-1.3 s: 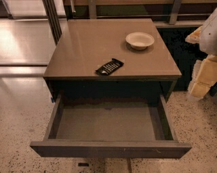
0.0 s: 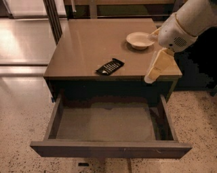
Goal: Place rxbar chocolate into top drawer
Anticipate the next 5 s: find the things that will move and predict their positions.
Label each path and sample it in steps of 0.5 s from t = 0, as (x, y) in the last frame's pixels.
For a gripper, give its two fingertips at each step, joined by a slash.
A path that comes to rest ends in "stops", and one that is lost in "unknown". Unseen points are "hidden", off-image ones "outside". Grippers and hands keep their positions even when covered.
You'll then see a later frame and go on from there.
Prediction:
robot gripper: (147, 81)/(149, 38) (131, 77)/(132, 39) (125, 76)/(126, 40) (123, 76)/(124, 41) (119, 77)/(121, 42) (117, 78)/(120, 43) (116, 79)/(120, 48) (113, 77)/(117, 49) (112, 76)/(115, 51) (112, 75)/(114, 53) (111, 75)/(112, 55)

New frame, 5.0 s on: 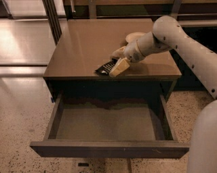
black rxbar chocolate bar: (110, 67) (109, 67) (107, 67) (108, 68) (111, 73) (110, 72) (114, 82) (121, 98) (128, 110) (136, 118) (140, 120)
robot gripper: (111, 75)/(112, 55) (111, 73)/(111, 56) (110, 71)/(110, 59) (110, 71)/(112, 61) (112, 77)/(116, 67) (112, 75)/(116, 66) (114, 86)/(120, 76) (120, 102)/(127, 93) (128, 113)/(135, 106) (137, 121)/(144, 115) (141, 123)/(147, 117)

